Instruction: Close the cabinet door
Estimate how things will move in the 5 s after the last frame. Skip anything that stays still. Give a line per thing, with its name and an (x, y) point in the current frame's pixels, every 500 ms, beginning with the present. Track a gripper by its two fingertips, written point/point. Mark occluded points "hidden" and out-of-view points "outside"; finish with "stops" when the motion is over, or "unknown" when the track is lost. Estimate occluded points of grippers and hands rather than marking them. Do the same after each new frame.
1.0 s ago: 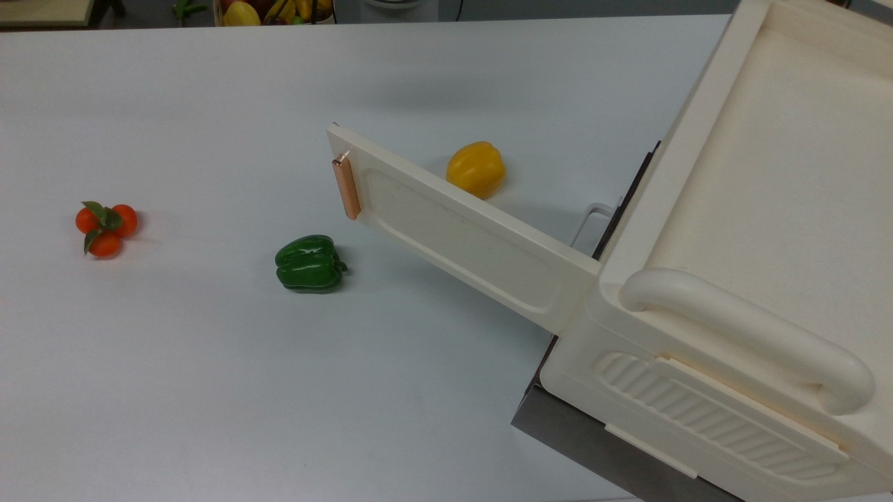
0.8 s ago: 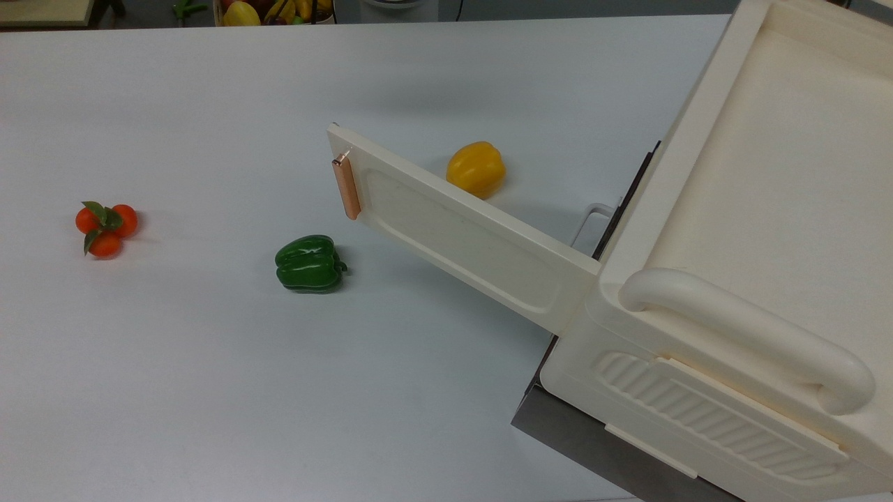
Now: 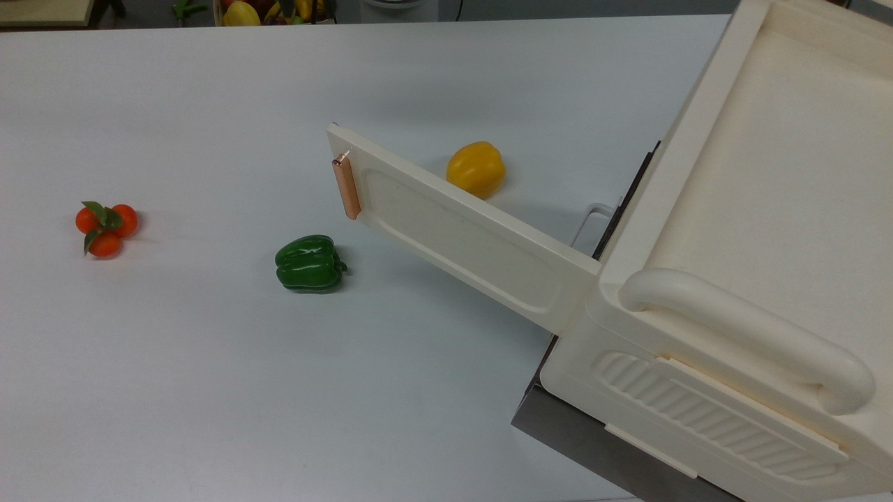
cream cabinet door with copper handle: (462, 233) (462, 233) (462, 233) (462, 233) (462, 233) (470, 226) (492, 208) (519, 193) (563, 182) (605, 182) (634, 189)
gripper: (292, 18)/(333, 18) (308, 39)/(309, 39) (254, 94)/(254, 94) (211, 177)/(211, 177) (289, 223)/(289, 223) (349, 215)/(349, 215) (403, 177)/(404, 177) (458, 151)/(458, 151) (537, 134)/(537, 134) (611, 119)/(612, 119) (663, 133)/(663, 132)

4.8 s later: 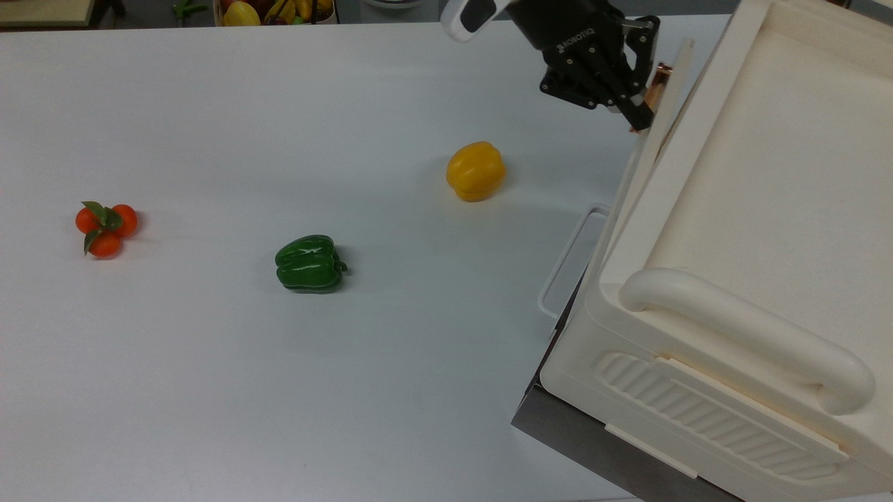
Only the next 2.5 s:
gripper: (650, 122)/(651, 122) (671, 139)/(672, 139) (612, 137)/(613, 136) (438, 81)/(482, 76) outside outside

